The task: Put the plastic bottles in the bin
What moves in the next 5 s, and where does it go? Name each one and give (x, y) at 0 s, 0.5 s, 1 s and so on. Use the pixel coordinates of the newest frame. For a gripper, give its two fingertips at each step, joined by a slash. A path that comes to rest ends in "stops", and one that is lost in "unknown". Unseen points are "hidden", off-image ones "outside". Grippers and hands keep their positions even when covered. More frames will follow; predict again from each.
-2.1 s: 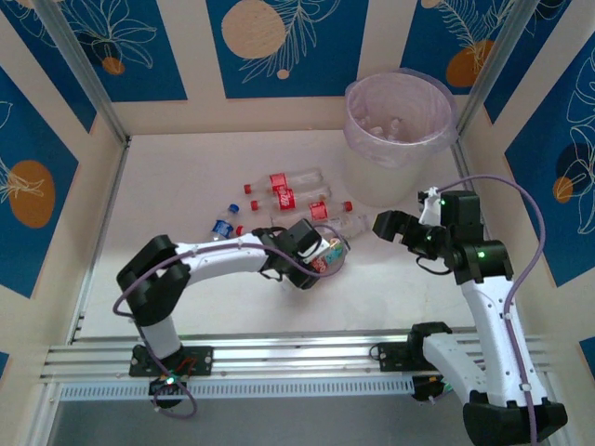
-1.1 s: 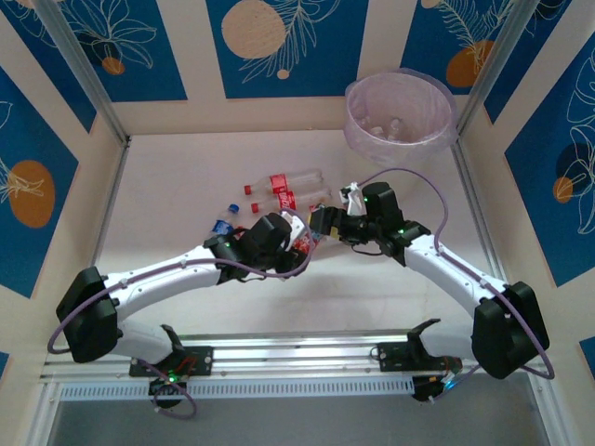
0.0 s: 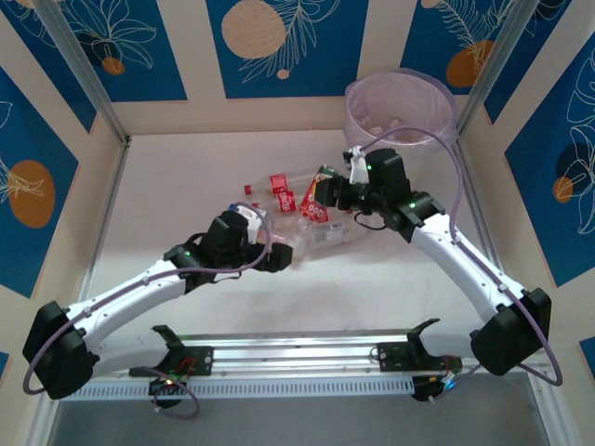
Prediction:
bottle with red and green label: (317, 196) (360, 127) (390, 102) (396, 108) (392, 116) (393, 122) (403, 128) (409, 131) stops
robot's left gripper: (262, 244)/(290, 252) (255, 245)/(283, 249) (252, 245)/(280, 248) (247, 247)/(276, 250) (242, 249)/(271, 251) (232, 251)/(263, 252) (231, 252)/(262, 252) (224, 245)/(257, 246) (199, 236)/(232, 236) (202, 234)/(230, 235) (207, 239)/(230, 239)
robot's right gripper: (316, 190)/(330, 191) (358, 117)/(378, 115) (403, 75)/(425, 76) (397, 97)/(416, 99) (392, 106)/(410, 112) (389, 111)/(408, 118) (389, 114)/(417, 121) (387, 91)/(422, 95) (369, 104)/(406, 103) (346, 177)/(377, 177) (347, 203)/(377, 206)

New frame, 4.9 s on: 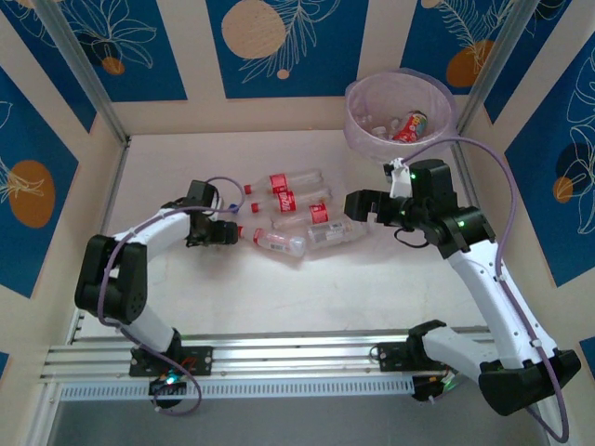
blue-label Pepsi bottle: (221, 231) (218, 229) (245, 225) (271, 222) (278, 222) (281, 222) (294, 199) (317, 163) (387, 106) (397, 116) (394, 121)
robot's left gripper: (206, 237)/(231, 238) (207, 237)/(225, 237) (224, 223)/(239, 222) (265, 233)/(277, 233) (276, 233)/(286, 234) (276, 232)/(286, 233) (268, 229)/(289, 231) (245, 241)/(270, 239) (234, 254)/(259, 246) (231, 256)/(256, 248) (230, 257)/(255, 249)
robot's right gripper: (348, 203)/(378, 206) (336, 207)/(365, 209) (300, 206)/(324, 208) (281, 202)/(302, 204) (278, 204)/(295, 207) (277, 204)/(289, 206) (282, 205)/(294, 207) (313, 144)/(330, 141) (392, 72)/(415, 71) (393, 98)/(413, 97) (395, 98)/(414, 101)

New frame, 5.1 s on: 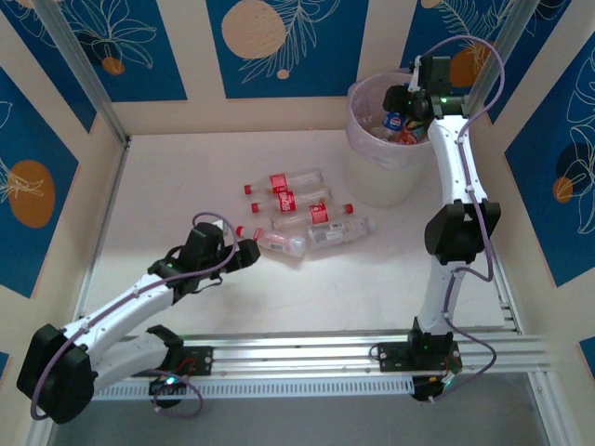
red-capped water bottle: (274, 241) (274, 241) (274, 241) (274, 241) (274, 241) (274, 241) (272, 246) (269, 248) (270, 238) (277, 233) (283, 226)
robot's left gripper: (230, 258)/(254, 249) (229, 260)/(253, 251) (227, 263)/(254, 254) (231, 253)/(255, 237) (237, 246)/(253, 225) (243, 242)/(253, 225) (243, 244)/(249, 232) (245, 232)/(249, 224) (244, 215)/(248, 209) (266, 204)/(270, 200) (269, 191)/(272, 187)
robot's right gripper: (393, 101)/(412, 105) (390, 109)/(412, 119) (388, 99)/(418, 107) (379, 124)/(416, 125) (365, 184)/(399, 183) (368, 210)/(401, 211) (372, 215)/(406, 217) (350, 224)/(383, 221) (302, 227)/(330, 221) (280, 223)/(304, 220) (268, 225)/(286, 224)

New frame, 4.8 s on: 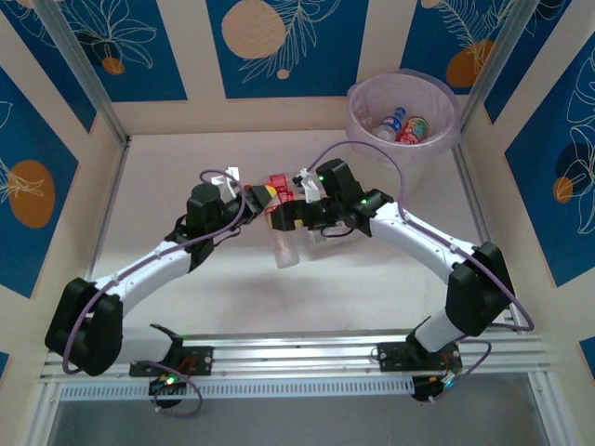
red-capped water bottle: (281, 230) (285, 220) (326, 152) (389, 96) (414, 95) (414, 108) (415, 120) (415, 126) stops
robot's left gripper: (269, 195)/(272, 192) (268, 190)/(272, 185) (238, 197)/(251, 185) (232, 227)/(249, 215) (230, 230)/(248, 217) (227, 234)/(246, 222) (226, 236)/(245, 224) (247, 227)/(271, 228) (291, 218)/(311, 230) (325, 224)/(341, 241) (323, 227)/(337, 244)
robot's right gripper: (271, 223)/(292, 222) (269, 224)/(282, 224) (298, 167)/(310, 165) (394, 80)/(411, 81) (408, 99)/(424, 99) (402, 105)/(430, 107) (407, 98)/(426, 100) (399, 101)/(425, 104) (389, 164)/(420, 170) (397, 207)/(427, 218) (394, 212)/(422, 224)

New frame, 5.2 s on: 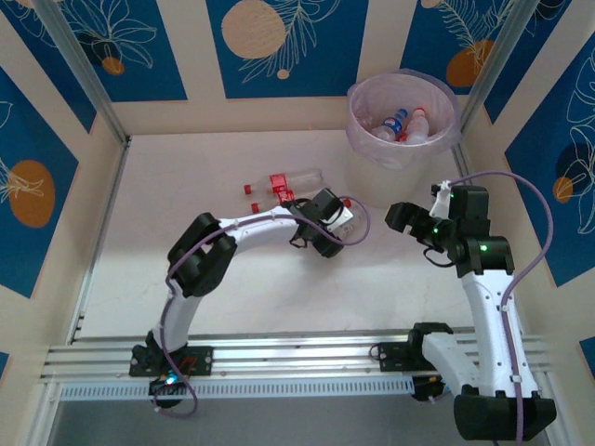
clear white-capped bottle: (340, 230) (337, 230) (328, 213) (329, 215) (356, 175) (385, 131) (399, 124) (408, 129) (416, 133) stops
robot's left gripper: (321, 231)/(335, 248) (320, 235)/(332, 247) (308, 226)/(323, 238) (308, 232)/(322, 244) (314, 226)/(329, 238) (284, 215)/(312, 235) (269, 230)/(298, 245) (266, 229)/(296, 244) (270, 234)/(299, 248) (268, 232)/(298, 247) (274, 214)/(299, 228)
robot's right gripper: (392, 215)/(419, 227) (391, 214)/(418, 226) (368, 211)/(389, 225) (323, 207)/(345, 216) (325, 199)/(341, 205) (361, 133)/(381, 135) (419, 88)/(438, 100) (406, 94)/(426, 110) (416, 78)/(443, 88) (400, 107)/(418, 111) (396, 114)/(425, 120)

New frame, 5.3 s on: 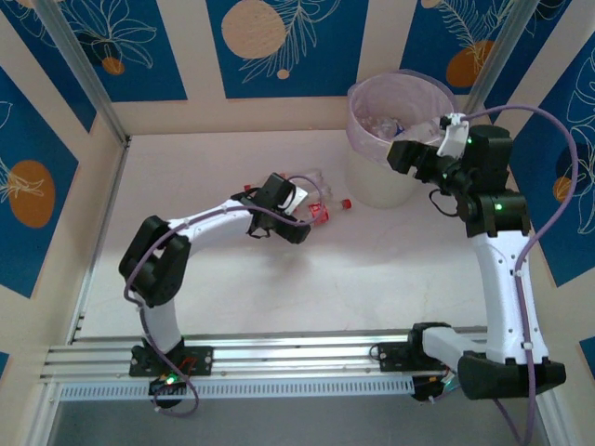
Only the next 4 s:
red-label cola bottle: (310, 216) (313, 219) (320, 224) (314, 216) (321, 224) (326, 214) (355, 164) (411, 98) (410, 96)
robot's left gripper: (278, 215)/(301, 231) (286, 225)/(305, 240) (294, 236)/(307, 247) (291, 236)/(305, 245) (304, 241)/(317, 251) (305, 240)/(320, 252) (282, 220)/(310, 238) (269, 228)/(298, 245) (260, 234)/(289, 249)
robot's right gripper: (394, 147)/(423, 154) (394, 177)/(421, 184) (391, 196)/(416, 206) (360, 209)/(382, 221) (330, 202)/(350, 212) (330, 200)/(343, 207) (373, 130)/(386, 137) (435, 80)/(447, 94) (429, 77)/(440, 92)

